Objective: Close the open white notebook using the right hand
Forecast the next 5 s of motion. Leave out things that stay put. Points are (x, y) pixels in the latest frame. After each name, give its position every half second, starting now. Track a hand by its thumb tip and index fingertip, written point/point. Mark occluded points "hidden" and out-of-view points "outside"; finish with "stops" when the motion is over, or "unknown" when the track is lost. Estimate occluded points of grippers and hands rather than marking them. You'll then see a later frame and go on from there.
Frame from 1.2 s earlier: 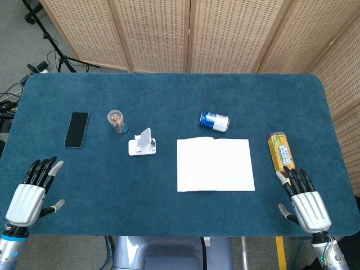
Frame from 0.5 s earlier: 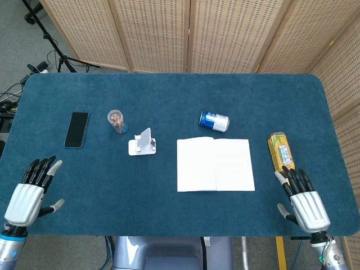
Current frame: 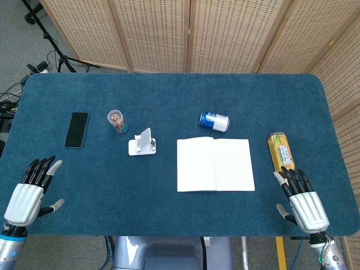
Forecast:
right hand: (277, 204)/(274, 172) (264, 204)/(259, 172) (235, 198)/(231, 167) (218, 196)/(215, 165) (209, 198)/(205, 167) (203, 195)/(198, 165) (201, 193)/(196, 164) (200, 193)/(195, 163) (199, 194)/(195, 164) (198, 194)/(193, 164) (197, 191)/(193, 162)

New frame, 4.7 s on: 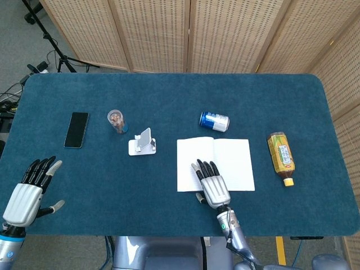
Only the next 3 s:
white notebook: (215, 164) (215, 163) (218, 157) (225, 154) (232, 151) (236, 149) (237, 153)
right hand: (197, 194)/(192, 164) (197, 189)/(193, 161) (201, 182)/(198, 159) (210, 176)/(209, 153) (217, 174)/(220, 147) (226, 170)/(232, 143) (236, 167)/(244, 138)

